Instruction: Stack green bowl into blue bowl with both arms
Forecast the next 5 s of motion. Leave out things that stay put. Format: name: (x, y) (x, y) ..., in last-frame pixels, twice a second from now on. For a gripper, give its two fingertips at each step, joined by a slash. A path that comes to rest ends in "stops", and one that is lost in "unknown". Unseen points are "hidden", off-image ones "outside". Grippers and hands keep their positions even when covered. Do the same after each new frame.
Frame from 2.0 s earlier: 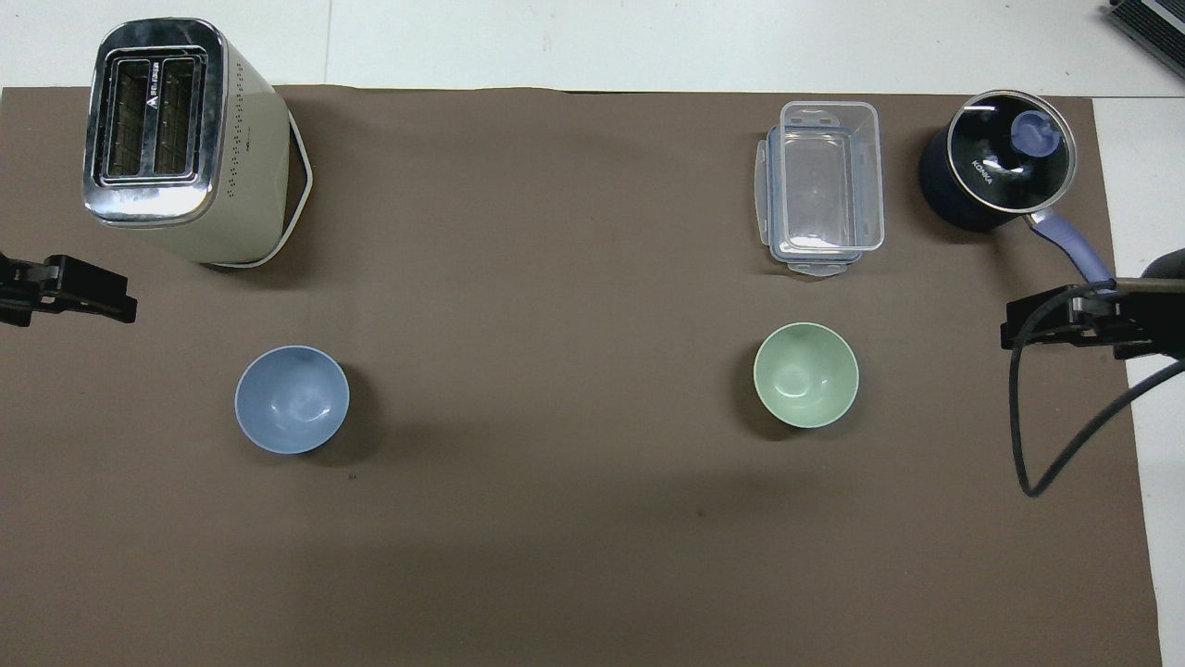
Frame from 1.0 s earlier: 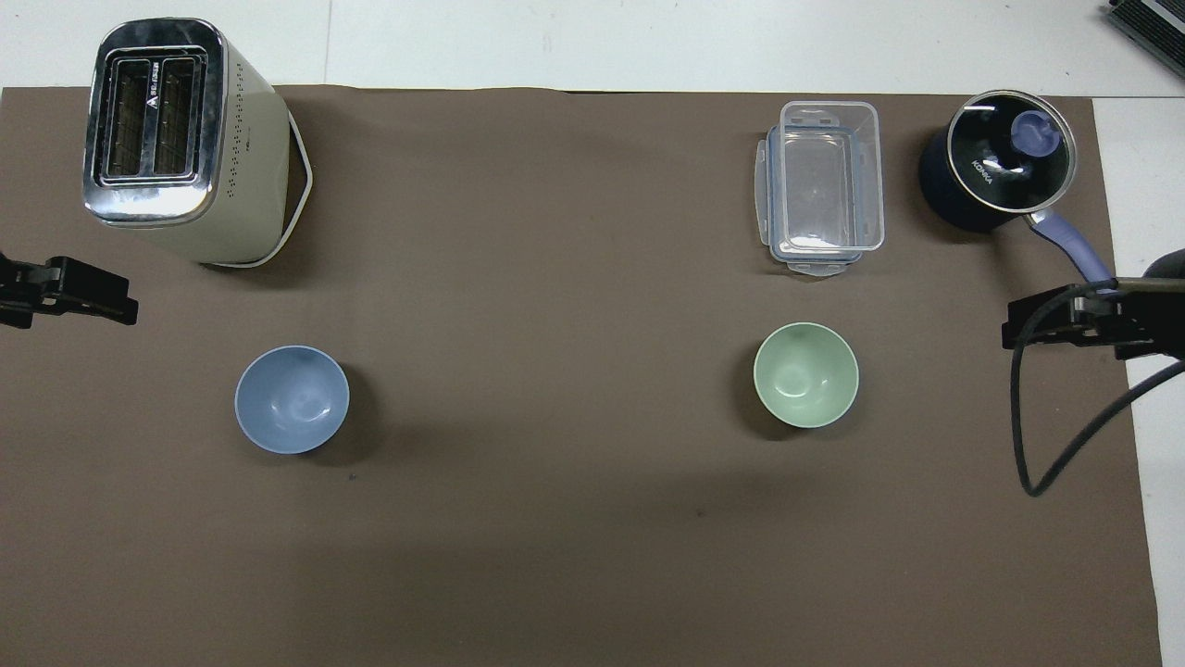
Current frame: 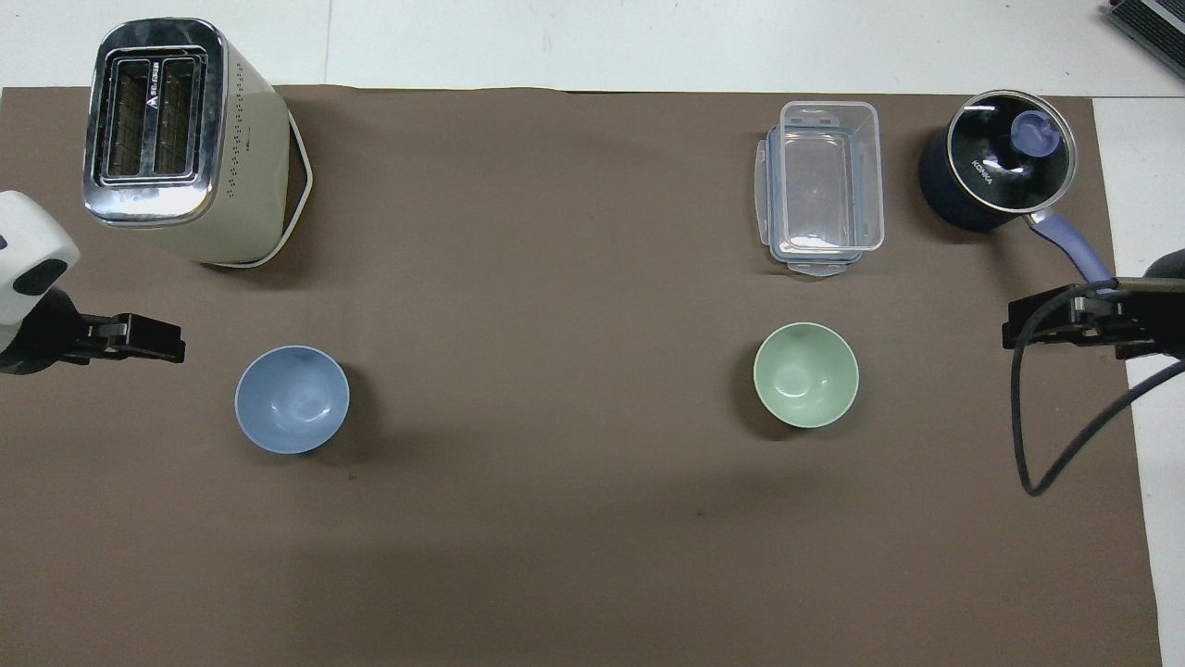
blue bowl: (291, 398) (291, 398) (291, 398) (291, 398) (291, 398) (298, 398) (289, 388) (295, 371) (367, 376) (464, 394) (511, 407)
robot's left gripper: (175, 349)/(85, 352) (213, 367)/(132, 370) (246, 384)/(173, 387) (276, 394)/(208, 399) (289, 398)/(231, 403) (266, 397)/(260, 398) (252, 390)/(247, 391) (245, 368)/(240, 369) (329, 375)/(324, 374) (433, 385)/(428, 385) (475, 400)/(470, 399)

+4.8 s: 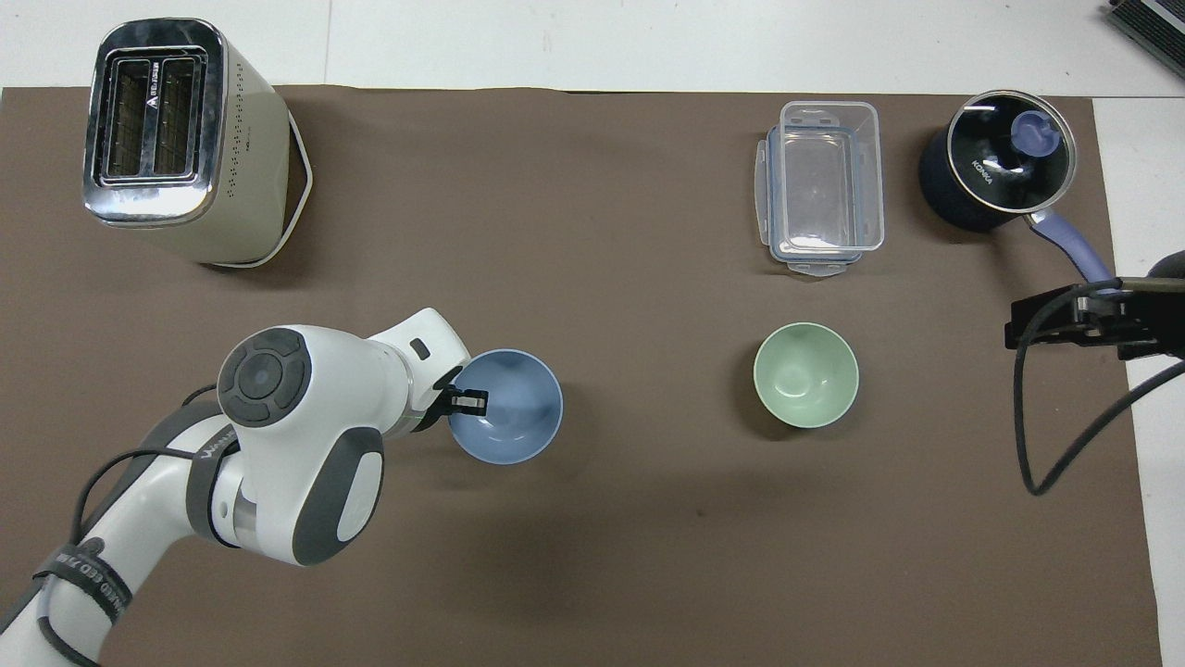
robot's left gripper: (465, 397)/(460, 396) (494, 404)/(485, 403) (506, 388)/(445, 384) (429, 336)/(359, 335) (289, 302)/(212, 306) (165, 298)/(69, 292) (126, 295)/(23, 290) stops
robot's right gripper: (1122, 346)/(1014, 336) (1123, 347)/(1015, 336) (1123, 347)/(1016, 336) (1123, 345)/(1016, 335) (1123, 344)/(1015, 333) (1063, 318)/(966, 312) (960, 325)/(884, 321) (900, 344)/(833, 343) (885, 357)/(823, 357) (861, 360)/(834, 360) (841, 358)/(838, 358)

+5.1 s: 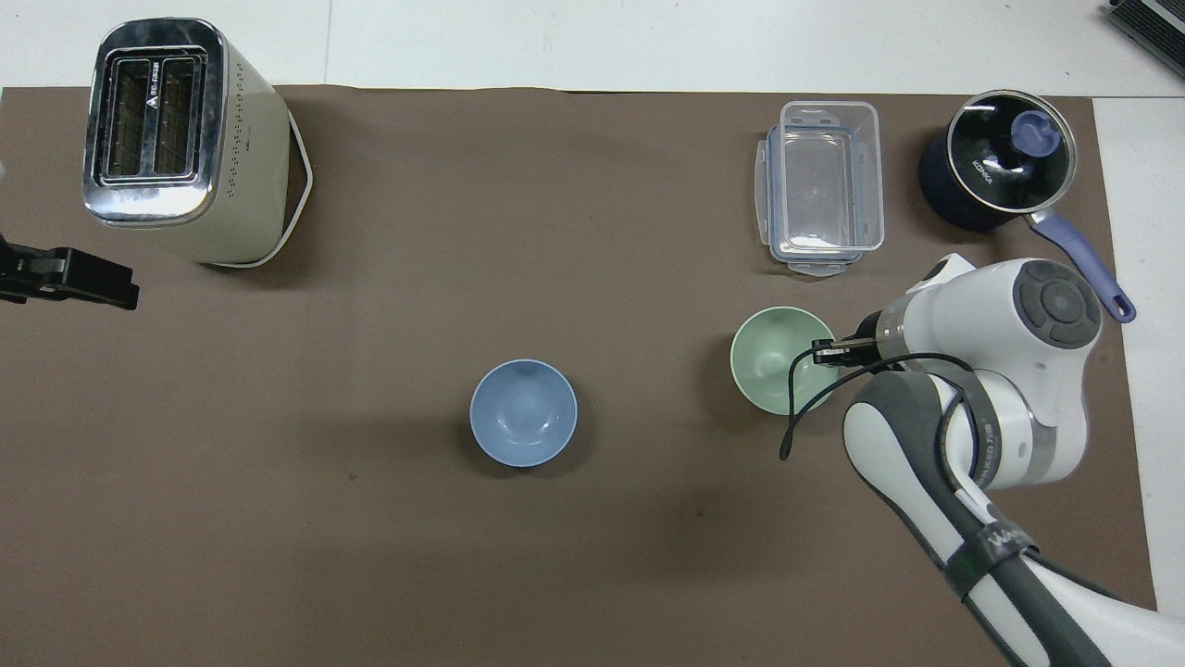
green bowl: (785, 359) (677, 367) (582, 392) (521, 417) stops
robot's right gripper: (833, 357)/(830, 357) (734, 363)/(731, 363) (640, 385)/(636, 386) (580, 411)/(576, 411) (582, 401)/(578, 401) (582, 402)/(578, 403) (582, 401)/(577, 402) (603, 393)/(552, 397) (718, 329)/(643, 317) (902, 294)/(823, 275) (1079, 292)/(984, 271)

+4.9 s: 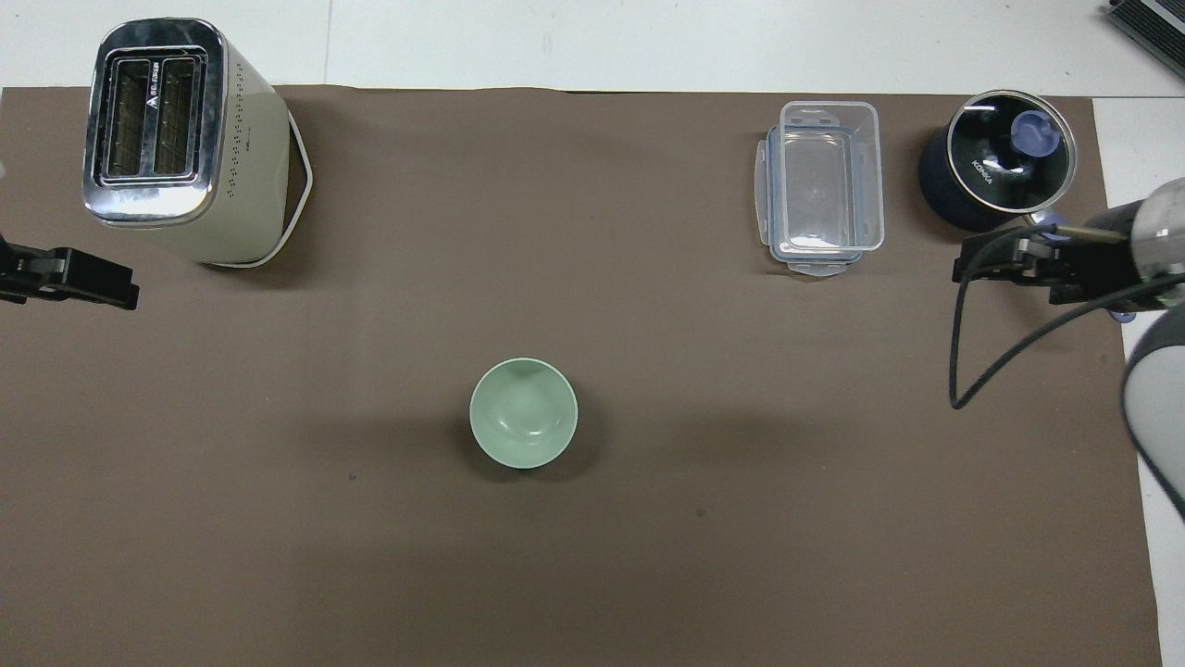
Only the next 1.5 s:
robot's right gripper: (1050, 291)/(959, 271) (1164, 313)/(1054, 292) (1149, 312)/(1039, 292) (1139, 324)/(1030, 306)

